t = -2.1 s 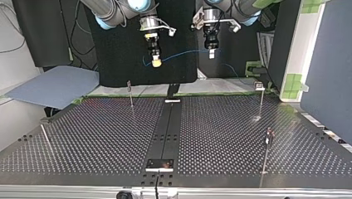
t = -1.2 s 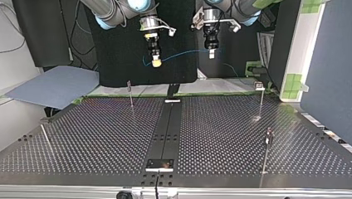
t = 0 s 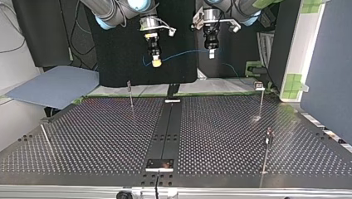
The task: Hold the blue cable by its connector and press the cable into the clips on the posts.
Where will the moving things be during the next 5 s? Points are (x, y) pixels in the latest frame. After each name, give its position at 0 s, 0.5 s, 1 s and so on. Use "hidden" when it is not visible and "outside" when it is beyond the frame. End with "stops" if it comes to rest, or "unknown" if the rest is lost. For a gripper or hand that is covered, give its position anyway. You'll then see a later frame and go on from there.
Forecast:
blue cable: (199, 51) (199, 51) (199, 51) (199, 51) (199, 51) (199, 51) (200, 50) (203, 43) (203, 45) (207, 51) (208, 59)
robot's left gripper: (212, 57) (212, 57) (212, 57) (212, 57) (212, 57) (212, 57) (213, 56) (217, 49) (217, 50) (224, 55) (224, 68)
robot's right gripper: (157, 63) (157, 63) (157, 63) (157, 63) (157, 63) (157, 63) (158, 63) (169, 54) (165, 50) (162, 59) (165, 76)

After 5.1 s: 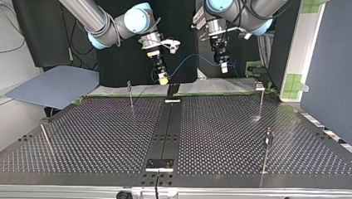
blue cable: (208, 61) (205, 69) (208, 83) (217, 95) (228, 106) (235, 117) (241, 120) (246, 121) (247, 118) (249, 114) (245, 115)
robot's left gripper: (225, 71) (232, 78) (246, 88) (265, 108) (276, 118) (286, 131) (307, 137) (316, 140) (304, 143) (309, 142) (306, 140)
robot's right gripper: (165, 79) (158, 98) (151, 111) (164, 113) (172, 120) (184, 124) (191, 129) (188, 128) (185, 129) (195, 129) (193, 127)

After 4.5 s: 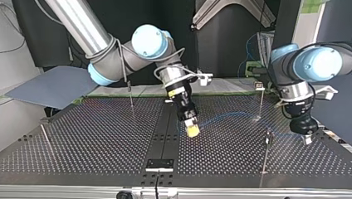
blue cable: (249, 114) (245, 115) (242, 116) (239, 120) (237, 127) (235, 134) (234, 138) (234, 138) (235, 139) (237, 139) (239, 139)
robot's left gripper: (309, 142) (306, 140) (295, 139) (294, 148) (296, 160) (298, 166) (300, 159) (292, 150) (291, 140) (281, 124) (286, 126)
robot's right gripper: (195, 129) (193, 127) (185, 127) (176, 131) (164, 140) (159, 153) (159, 153) (161, 151) (162, 150) (165, 148) (167, 147)

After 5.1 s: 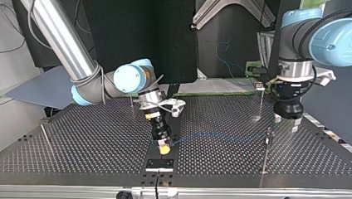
robot's left gripper: (287, 125) (280, 124) (275, 123) (275, 122) (270, 122) (254, 126) (257, 135) (257, 142) (255, 147) (253, 148) (256, 144)

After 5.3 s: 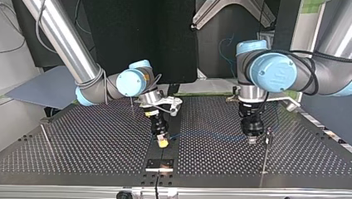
blue cable: (241, 139) (237, 125) (237, 114) (237, 106) (233, 104) (232, 101) (230, 100) (227, 98) (224, 98) (220, 99) (216, 95)
robot's left gripper: (253, 142) (241, 129) (226, 113) (219, 100) (207, 95) (200, 89) (198, 80) (195, 75) (188, 72) (178, 71) (173, 75)
robot's right gripper: (165, 140) (163, 126) (160, 115) (156, 110) (152, 103) (149, 92) (149, 74) (144, 62) (136, 58) (126, 66) (114, 71)

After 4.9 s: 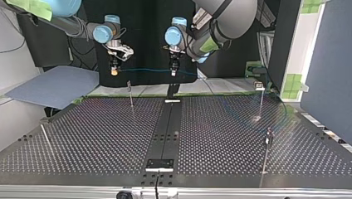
blue cable: (217, 96) (215, 90) (213, 91) (210, 93) (208, 95) (208, 96) (208, 97) (207, 98) (206, 99) (205, 102) (205, 103)
robot's left gripper: (174, 75) (168, 77) (162, 77) (156, 81) (154, 84) (154, 87) (155, 89) (155, 90) (153, 94) (155, 93) (153, 102)
robot's right gripper: (117, 71) (105, 72) (98, 78) (94, 83) (90, 83) (91, 83) (92, 82) (90, 86) (89, 92) (86, 97) (84, 98)

